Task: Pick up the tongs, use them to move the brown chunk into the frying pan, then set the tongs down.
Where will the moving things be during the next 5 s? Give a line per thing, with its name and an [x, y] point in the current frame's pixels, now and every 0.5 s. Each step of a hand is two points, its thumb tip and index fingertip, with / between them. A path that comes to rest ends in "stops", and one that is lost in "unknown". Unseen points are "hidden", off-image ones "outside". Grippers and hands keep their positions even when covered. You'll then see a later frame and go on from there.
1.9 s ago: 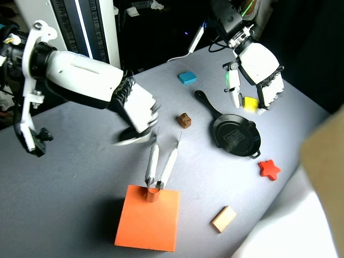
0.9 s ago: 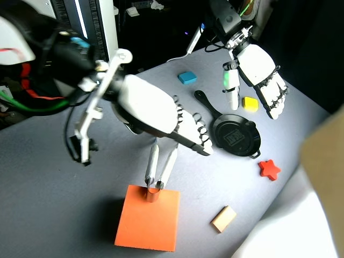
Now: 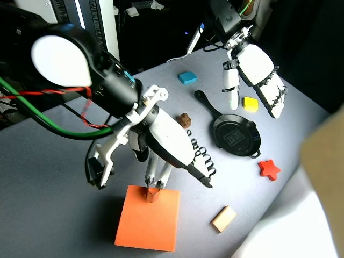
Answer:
white-handled metal tongs: [161, 166] [161, 166] [161, 166] [161, 166] [160, 166] [160, 165] [160, 156] [160, 145] [156, 128] [152, 115] [156, 114]
left robot hand: [141, 157]/[207, 172] [140, 161]/[204, 175] [139, 165]/[201, 178] [139, 168]/[196, 179] [142, 169]/[190, 176] [146, 170]/[183, 174] [148, 164]/[180, 166] [150, 157]/[177, 158] [149, 133]/[171, 142] [148, 113]/[166, 129] [152, 111]/[168, 128]

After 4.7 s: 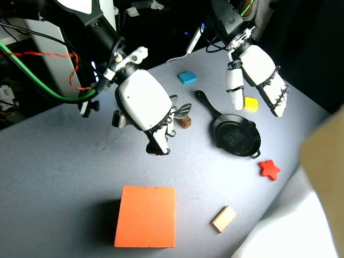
white-handled metal tongs: [151, 111] [159, 117] [160, 118] [161, 120] [162, 121] [162, 121] [162, 122] [164, 121] [164, 120] [164, 119] [166, 117]
brown chunk: [184, 120] [184, 120] [184, 120] [183, 119] [182, 118] [180, 117] [179, 116] [178, 116] [181, 117] [184, 118] [189, 119]
left robot hand: [148, 108]/[164, 125] [155, 112]/[170, 130] [155, 114]/[170, 131] [156, 115]/[171, 132] [156, 116]/[171, 132] [156, 116]/[171, 131] [158, 116]/[171, 129] [160, 115]/[174, 128] [161, 114]/[172, 128] [162, 114]/[169, 129] [165, 112]/[170, 130]
right robot hand: [239, 109]/[279, 116] [240, 110]/[281, 117] [239, 110]/[279, 117] [239, 110]/[278, 117] [239, 110]/[277, 117] [239, 110]/[277, 117] [244, 110]/[282, 117] [248, 108]/[286, 115] stops

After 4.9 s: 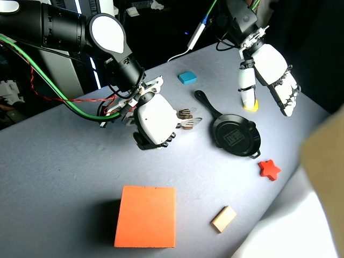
white-handled metal tongs: [163, 118] [175, 115] [199, 117] [216, 124] [213, 130] [213, 133] [212, 127] [187, 126] [168, 129] [162, 133] [162, 132]
brown chunk: [186, 119] [199, 119] [223, 121] [238, 126] [230, 129] stops
left robot hand: [162, 113]/[167, 130] [174, 110]/[180, 127] [198, 112]/[206, 130] [215, 118]/[224, 136] [211, 124]/[221, 141] [210, 125]/[222, 145] [207, 121]/[223, 143] [181, 120]/[200, 140] [163, 123]/[184, 140] [154, 127]/[182, 144] [151, 129]/[187, 148]
right robot hand: [249, 108]/[288, 116] [249, 108]/[288, 116] [252, 108]/[289, 115] [255, 108]/[293, 114] [257, 108]/[297, 114] [257, 108]/[297, 114] [255, 108]/[295, 114] [244, 109]/[283, 118] [230, 112]/[269, 124] [220, 114]/[259, 128] [220, 114]/[259, 128]

